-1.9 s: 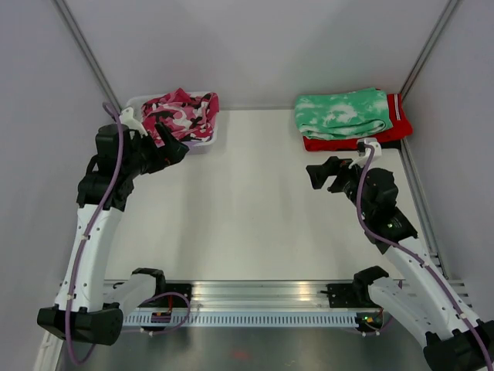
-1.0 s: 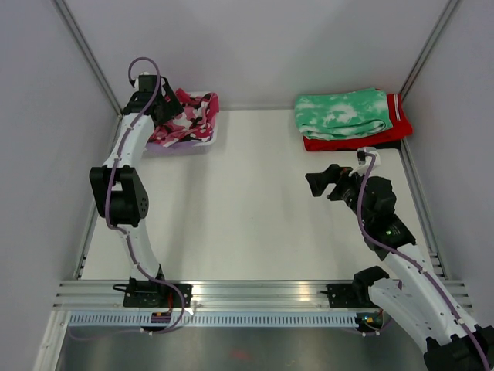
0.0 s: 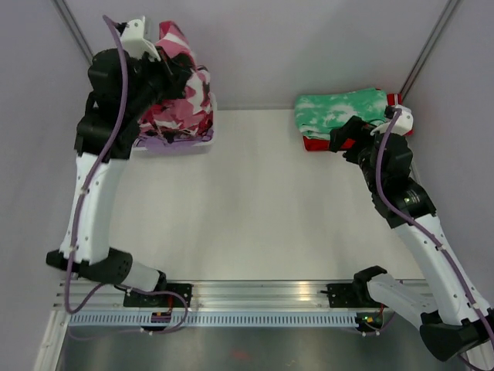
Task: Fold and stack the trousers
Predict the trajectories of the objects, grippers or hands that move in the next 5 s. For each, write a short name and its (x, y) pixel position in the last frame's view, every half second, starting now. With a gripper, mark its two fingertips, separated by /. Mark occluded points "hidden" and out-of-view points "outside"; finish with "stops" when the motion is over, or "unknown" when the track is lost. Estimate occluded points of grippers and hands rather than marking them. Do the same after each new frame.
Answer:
pink camouflage trousers: (177, 94) (231, 188) (234, 196) stops
robot's left gripper: (190, 70)/(190, 70) (249, 194)/(254, 196) (178, 203)/(202, 194) (206, 233)/(222, 224) (208, 231)/(222, 223) (221, 226)/(231, 223) (233, 220)/(237, 219) (240, 226)/(240, 226) (204, 246)/(216, 242) (215, 255)/(229, 249) (229, 249)/(229, 249)
robot's right gripper: (333, 130)/(360, 140) (350, 170)/(378, 179) (297, 198)/(320, 197) (245, 226)/(268, 217) (265, 212)/(265, 212) (281, 225)/(281, 225) (273, 231)/(293, 227) (245, 191)/(271, 185) (225, 206)/(248, 196) (232, 217)/(243, 212) (240, 186)/(240, 186)

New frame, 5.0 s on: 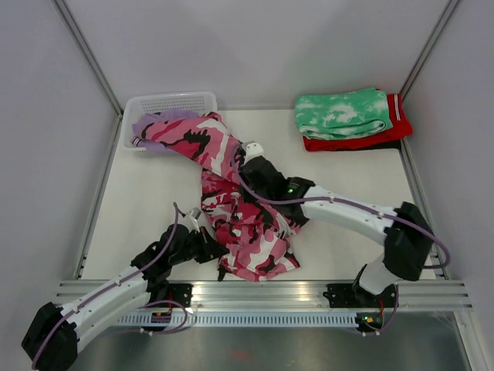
pink camouflage trousers: (234, 196) (234, 196) (233, 196) (234, 195) (234, 195) (234, 194) (221, 189) (200, 192) (193, 195) (189, 198) (190, 199)
robot's left gripper: (229, 251)/(229, 251) (213, 228)/(213, 228) (206, 227)/(228, 223) (207, 248)/(224, 234) (205, 255)/(217, 237) (218, 245)/(218, 245) (170, 207)/(170, 207) (143, 226)/(143, 226) (107, 236)/(107, 236) (100, 225)/(111, 197) (153, 196)/(173, 180)
robot's right gripper: (239, 189)/(239, 189) (246, 165)/(246, 165) (247, 197)/(247, 197) (266, 194)/(266, 194) (271, 192)/(271, 192) (272, 181)/(272, 181) (224, 159)/(224, 159) (143, 172)/(143, 172) (142, 171)/(142, 171) (164, 150)/(182, 140) (242, 136)/(260, 130)

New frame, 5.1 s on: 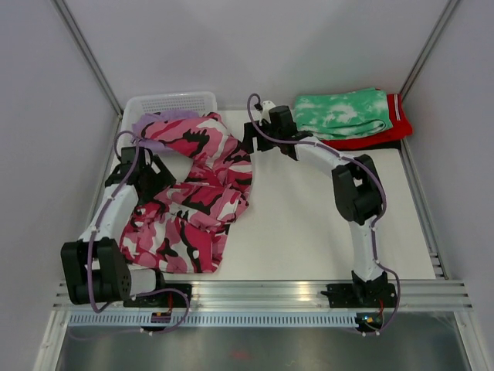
pink camouflage trousers: (190, 199) (190, 199) (206, 197) (200, 203) (197, 206) (197, 206) (197, 205) (215, 205) (218, 208) stops
robot's left gripper: (153, 197)/(173, 182) (162, 207)/(170, 200) (154, 192)/(154, 192) (135, 185)/(135, 185) (148, 181)/(169, 167) (240, 207)/(262, 212) (256, 215)/(259, 216) (253, 196)/(264, 200) (216, 188)/(241, 187) (222, 195)/(244, 194) (254, 187)/(273, 191)
robot's right gripper: (241, 147)/(259, 141) (237, 156)/(237, 156) (307, 164)/(307, 164) (305, 191)/(329, 194) (308, 194)/(333, 197) (296, 188)/(311, 191) (303, 182)/(303, 182) (350, 154)/(360, 155) (327, 173)/(355, 176) (324, 203)/(346, 212) (336, 202)/(338, 204)

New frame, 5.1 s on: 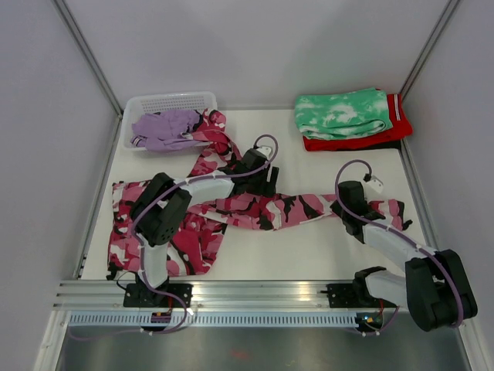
robot's left gripper: (257, 188)/(275, 193) (264, 192)/(279, 198) (261, 193)/(261, 193) (237, 166)/(247, 168) (270, 194)/(285, 205) (294, 194)/(310, 208) (314, 204)/(314, 204) (292, 177)/(292, 177) (296, 176)/(296, 176) (299, 186)/(299, 186) (298, 187)/(298, 187)
robot's right gripper: (338, 203)/(338, 203) (340, 211)/(344, 215) (332, 185)/(354, 200) (337, 204)/(361, 217) (349, 213)/(353, 216) (360, 198)/(360, 198) (365, 195)/(380, 215) (350, 197)/(370, 214) (333, 158)/(353, 169) (327, 166)/(345, 171) (339, 170)/(339, 170)

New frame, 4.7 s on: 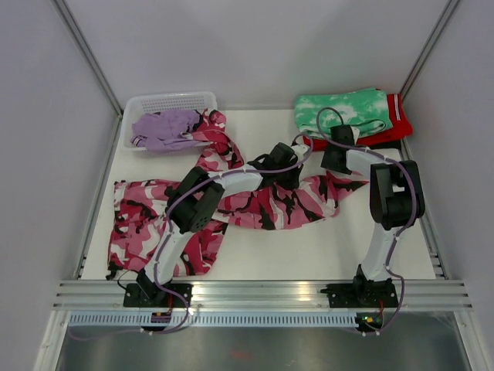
pink camouflage trousers: (218, 203) (220, 203) (222, 204) (224, 205) (223, 204) (224, 204) (226, 203) (229, 203) (230, 203) (230, 200) (223, 184)
robot's left gripper: (299, 187)/(299, 187) (296, 185)/(296, 185) (289, 175)/(300, 181) (208, 167)/(231, 163) (157, 190)/(179, 177) (117, 206)/(131, 187) (108, 189)/(123, 172) (124, 187)/(125, 187) (128, 179)/(128, 179) (124, 165)/(124, 165) (108, 134)/(108, 134)
robot's right gripper: (328, 167)/(343, 171) (359, 175)/(359, 175) (360, 204)/(377, 222) (345, 185)/(365, 197) (345, 192)/(353, 196) (354, 183)/(354, 183) (364, 183)/(364, 183) (373, 171)/(387, 182) (376, 167)/(391, 175) (378, 168)/(386, 170) (385, 150)/(385, 150)

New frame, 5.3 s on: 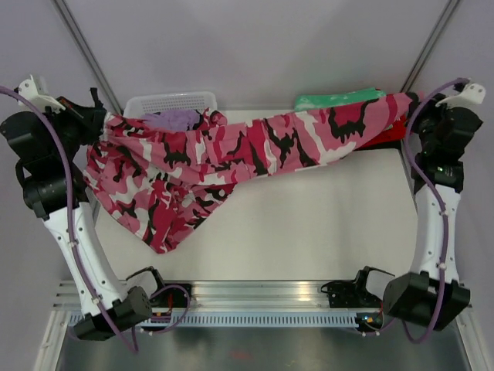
pink camouflage trousers: (212, 160) (247, 184) (240, 202) (217, 179) (219, 179) (219, 179) (219, 179) (219, 179) (239, 179) (244, 181) (244, 181)
robot's left gripper: (103, 108)/(103, 108) (109, 79)/(109, 79) (120, 127)/(120, 127) (96, 159)/(96, 159) (94, 176)/(105, 164) (195, 153)/(222, 153) (210, 241)/(234, 249) (211, 236)/(219, 237) (221, 203)/(221, 203) (199, 216)/(199, 216) (192, 213)/(192, 213)
robot's right gripper: (413, 103)/(413, 103) (421, 98)/(421, 98) (406, 97)/(406, 97) (384, 102)/(384, 102) (365, 109)/(383, 118) (362, 111)/(385, 116) (341, 167)/(360, 175) (331, 180)/(350, 187) (314, 189)/(331, 194) (260, 218)/(278, 216) (233, 212)/(251, 212)

